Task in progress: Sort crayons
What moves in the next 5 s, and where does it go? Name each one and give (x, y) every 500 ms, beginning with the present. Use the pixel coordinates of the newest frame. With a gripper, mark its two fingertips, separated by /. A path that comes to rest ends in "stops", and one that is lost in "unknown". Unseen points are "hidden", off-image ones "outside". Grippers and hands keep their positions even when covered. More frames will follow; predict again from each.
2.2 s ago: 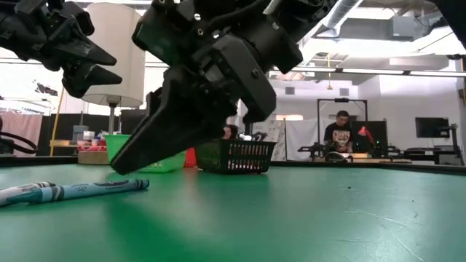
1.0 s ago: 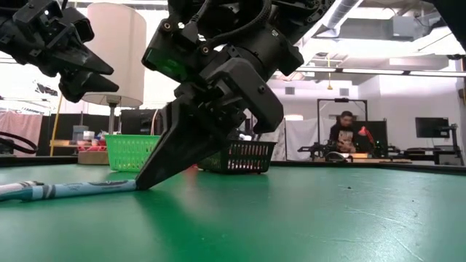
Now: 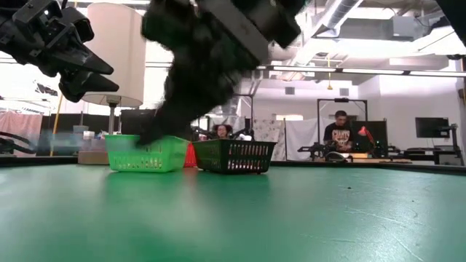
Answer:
teal crayon: (89, 142) (173, 106) (226, 116) (240, 133) (246, 151) (245, 163) hidden hidden hidden hidden hidden
robot's left gripper: (119, 87)/(116, 72) (119, 90)/(116, 75) (119, 90)/(117, 75) (119, 91)/(116, 77) (116, 96)/(114, 83) (116, 96)/(114, 83) (89, 94)/(72, 72) (16, 98)/outside outside outside outside
robot's right gripper: (145, 147)/(145, 147) (203, 89)/(203, 89) (235, 108)/(235, 108) (250, 124)/(250, 124) (255, 145)/(255, 145) (252, 143)/(255, 142) (239, 76)/(241, 75) outside outside outside outside/(253, 0)

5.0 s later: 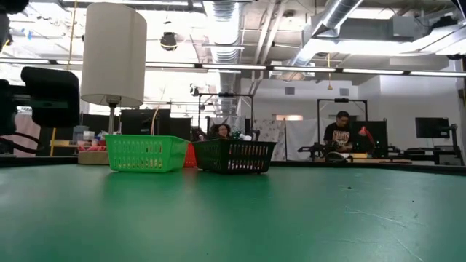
white-wrapped crayon: hidden hidden (38, 136) hidden hidden hidden (203, 7) (210, 15) (212, 21) (211, 25) (210, 32)
robot's left gripper: outside outside (16, 178)/(14, 179) (146, 55)/(145, 54) outside outside (207, 4)/(207, 3) (212, 19)/(212, 19) (212, 18)/(212, 18) (212, 24)/(212, 24) (211, 35)/(211, 35)
robot's right gripper: outside/(253, 0) outside outside outside outside outside (264, 33)/(264, 37) (236, 41)/(240, 48) (213, 12)/(219, 22) (214, 38)/(218, 46) (215, 22)/(218, 31)

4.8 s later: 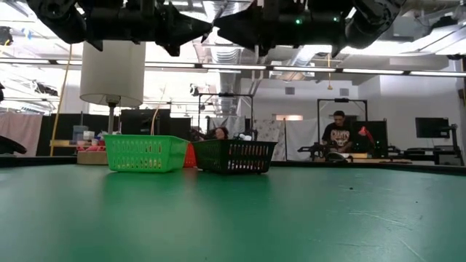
white-wrapped crayon: (211, 27) (209, 30) (208, 25) (208, 21) (208, 17) (208, 16) (208, 16) (208, 16) (208, 16) (207, 18) (210, 28)
robot's left gripper: (211, 30)/(211, 30) (211, 39)/(211, 39) (205, 34)/(205, 34) (207, 27)/(207, 27) (207, 21)/(207, 21) (207, 21)/(207, 21) (207, 21)/(207, 21) (207, 21)/(207, 21) (207, 21)/(207, 21) (207, 22)/(207, 22) (206, 47)/(206, 40)
robot's right gripper: (215, 24)/(218, 34) (216, 17)/(218, 27) (219, 8)/(223, 18) (218, 0)/(221, 11) outside/(221, 7) outside/(221, 5) outside/(222, 7) outside/(211, 8) outside/(211, 5) (210, 2)/(210, 2) (211, 5)/(211, 6)

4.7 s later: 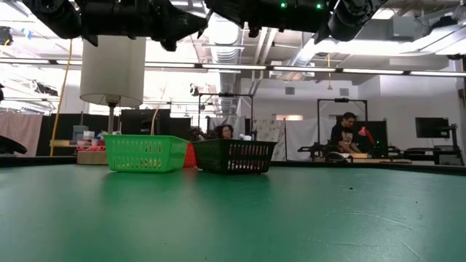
white-wrapped crayon: (207, 20) (212, 34) (219, 62) (226, 108) (229, 131) (229, 135) (232, 141) (233, 146) hidden hidden hidden
robot's left gripper: (207, 27)/(207, 25) (201, 61)/(202, 54) (178, 41)/(180, 33) (166, 34)/(164, 24) (164, 40)/(162, 30) (164, 40)/(162, 30) (165, 37)/(163, 27) (165, 35)/(163, 24) (165, 35)/(163, 24) (163, 30)/(161, 19) (147, 7)/outside
robot's right gripper: (209, 3)/(210, 3) (211, 7)/(212, 7) (218, 49)/(218, 49) (226, 100)/(226, 100) (225, 120)/(225, 120) (227, 123)/(227, 123) (231, 129)/(231, 129) (231, 129)/(232, 130) (229, 128)/(233, 131) (225, 112)/(230, 117) (244, 11)/(246, 20)

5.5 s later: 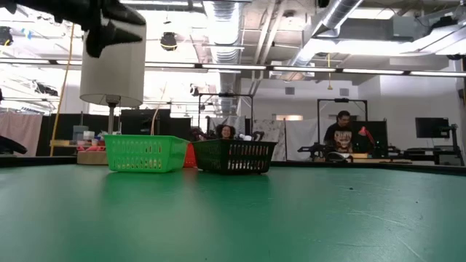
robot's left gripper: (142, 39)/(146, 26) (123, 25)/(125, 10) (119, 46)/(119, 31) (127, 64)/(125, 48) (122, 79)/(121, 64) (112, 63)/(101, 46) (105, 62)/(89, 46) (109, 64)/(94, 49) stops
robot's right gripper: outside outside outside (360, 6)/(357, 16) (361, 27)/(357, 36) (360, 73)/(356, 79) (364, 85)/(359, 89) stops

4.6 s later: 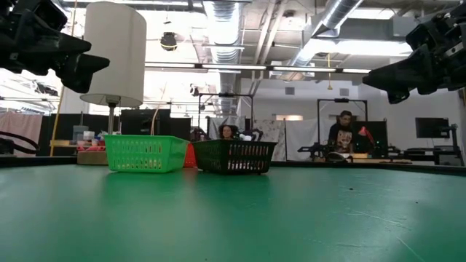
robot's left gripper: (109, 64)/(94, 49) (110, 64)/(96, 51) (111, 74)/(98, 62) (111, 88)/(99, 76) (111, 93)/(99, 81) (110, 100)/(98, 90) stops

